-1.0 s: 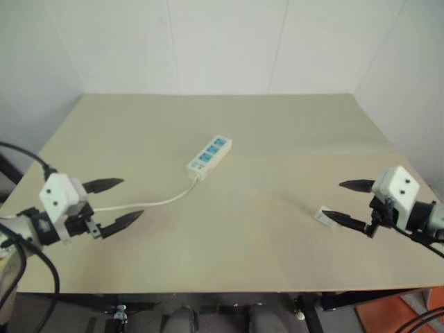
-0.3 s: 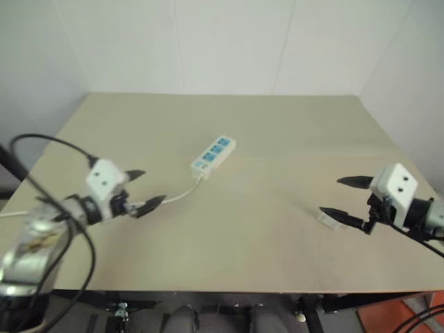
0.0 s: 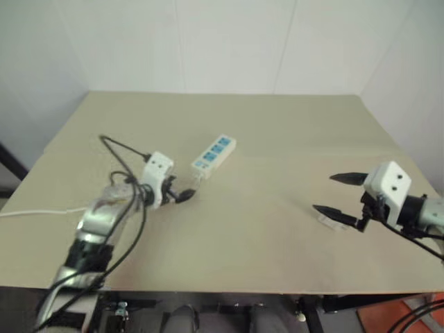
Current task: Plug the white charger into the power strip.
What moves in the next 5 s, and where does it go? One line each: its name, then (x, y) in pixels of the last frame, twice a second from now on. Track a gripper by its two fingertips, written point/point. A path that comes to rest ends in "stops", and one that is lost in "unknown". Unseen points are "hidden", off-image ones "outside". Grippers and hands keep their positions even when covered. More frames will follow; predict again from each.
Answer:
white power strip with blue sockets: (214, 157) (216, 157) (230, 197) (232, 203) (230, 202) (233, 207) (238, 229) (240, 234) stops
white charger: (330, 220) (334, 222) (330, 221) (335, 221) (331, 221) (334, 222) (332, 220) (335, 222) (335, 221) (330, 207) (318, 177)
left gripper: (176, 177)/(196, 191) (195, 180)/(200, 184) (194, 215)/(196, 220) (177, 207)/(185, 236) (212, 194)/(221, 221) (210, 198)/(220, 221) (214, 215)/(217, 243) (216, 219)/(219, 248) stops
right gripper: (329, 178)/(312, 205) (326, 178)/(309, 207) (325, 179)/(308, 207) (323, 180)/(307, 210) (323, 177)/(306, 206) (323, 178)/(307, 208) (322, 181)/(309, 211) (318, 184)/(309, 211) (326, 203)/(320, 225) (320, 203)/(312, 215) (306, 171)/(301, 178)

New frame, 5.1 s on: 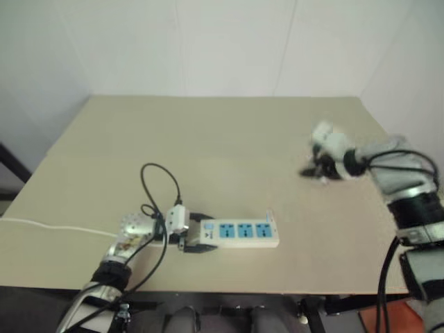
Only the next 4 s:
white charger: (316, 173) (256, 177) (225, 210) (221, 216) (222, 218) (223, 220) stops
left gripper: (214, 219)/(218, 247) (216, 219)/(219, 247) (213, 219)/(217, 247) (213, 219)/(216, 247) (212, 219)/(216, 247) (211, 219)/(215, 248) (209, 220)/(213, 248) (208, 220)/(211, 248) (206, 212)/(207, 242)
right gripper: (305, 167)/(299, 173) (246, 169)/(243, 176) (216, 201)/(214, 211) (213, 207)/(210, 219) (214, 209)/(211, 220) (216, 211)/(214, 222) (214, 212)/(212, 226) (216, 211)/(213, 237) (220, 208)/(217, 237)

